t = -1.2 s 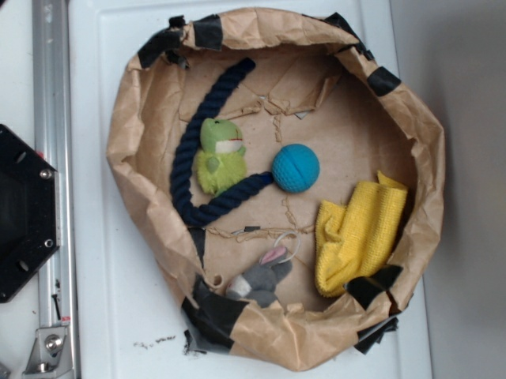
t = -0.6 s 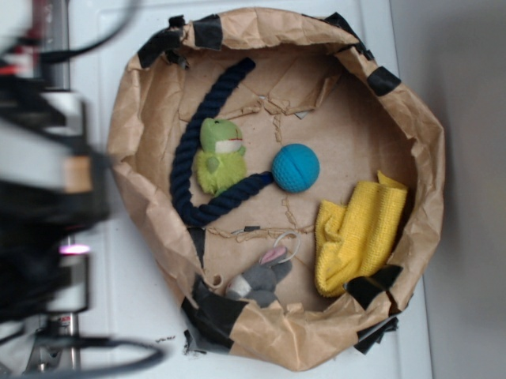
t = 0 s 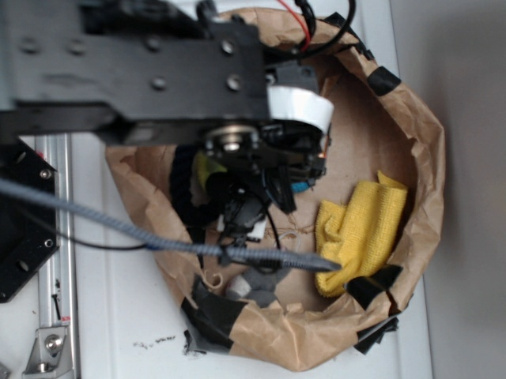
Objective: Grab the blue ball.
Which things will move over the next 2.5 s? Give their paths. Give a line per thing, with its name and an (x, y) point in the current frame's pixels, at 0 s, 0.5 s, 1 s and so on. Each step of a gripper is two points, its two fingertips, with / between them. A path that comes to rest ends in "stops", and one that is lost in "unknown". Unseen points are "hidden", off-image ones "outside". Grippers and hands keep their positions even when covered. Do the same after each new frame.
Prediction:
blue ball: (296, 167) hidden hidden (259, 121) (247, 110) (250, 113)
robot's right gripper: (259, 123)/(248, 207) (318, 136)/(302, 202) (315, 137)/(303, 183) (280, 83)/(279, 138) (273, 80)/(278, 139) (273, 83)/(279, 141)

